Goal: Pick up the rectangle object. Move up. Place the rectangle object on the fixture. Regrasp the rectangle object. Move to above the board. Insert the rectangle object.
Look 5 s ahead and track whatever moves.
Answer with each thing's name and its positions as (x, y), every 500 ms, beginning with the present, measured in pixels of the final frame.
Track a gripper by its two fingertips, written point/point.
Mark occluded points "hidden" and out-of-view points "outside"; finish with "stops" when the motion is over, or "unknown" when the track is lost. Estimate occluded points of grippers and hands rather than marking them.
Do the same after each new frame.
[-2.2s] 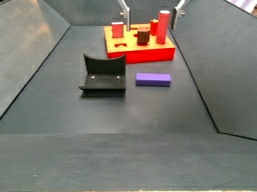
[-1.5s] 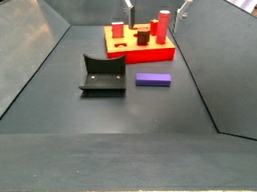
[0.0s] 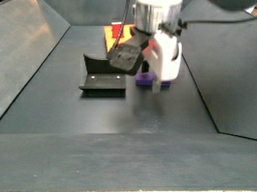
purple rectangular block: (153, 79) (154, 80) (155, 80) (154, 80) (153, 79) (153, 78) (154, 70) (155, 54) (159, 32) (152, 15) (139, 4)
gripper: (145, 74)/(154, 91) (145, 73)/(150, 90) (146, 74)/(144, 91) (148, 78)/(149, 88) (147, 78)/(148, 85) (146, 77)/(147, 85) (147, 68)/(148, 76) (148, 54)/(149, 61) (150, 34)/(151, 40) (144, 15)/(147, 20) (128, 5)/(135, 10)

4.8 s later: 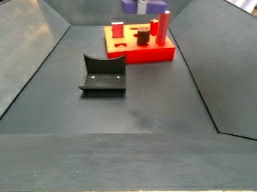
purple rectangular block: (145, 6) (130, 1) (116, 1) (103, 16) (101, 19) (102, 32) (103, 50) (104, 67) stops
gripper: (134, 8)/(140, 13) (120, 3)/(129, 7) (107, 4)/(119, 7) (93, 21)/(109, 25) (93, 24)/(110, 25) (94, 28)/(111, 27) (98, 54)/(112, 54) (98, 74)/(111, 74) (92, 75)/(115, 75) (86, 62)/(116, 62) (82, 41)/(115, 42)

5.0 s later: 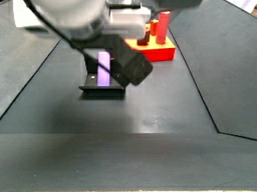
gripper: (82, 41)/(115, 42) (82, 11)/(117, 9) (84, 7)/(117, 4) (84, 8)/(118, 5) (84, 8)/(119, 5) (84, 7)/(120, 5) (84, 5)/(120, 3) (87, 21)/(122, 17) (91, 45)/(122, 42) (92, 61)/(121, 59) (102, 64)/(115, 63)

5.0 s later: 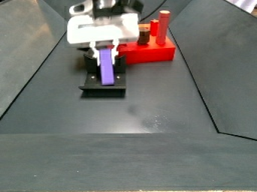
purple rectangular block: (106, 67) (114, 39) (119, 15) (121, 0) hidden hidden hidden hidden hidden (116, 2) (114, 10)
gripper: (102, 64)/(115, 63) (108, 41)/(121, 38) (112, 12)/(126, 9) outside outside outside outside outside outside outside (107, 3)/(117, 4)

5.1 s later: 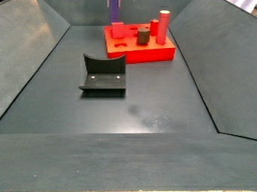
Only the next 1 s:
purple rectangular block: (114, 12) (116, 14) (116, 16)
gripper: (108, 5)/(117, 6) (111, 12)/(120, 12) (111, 14)/(120, 14)

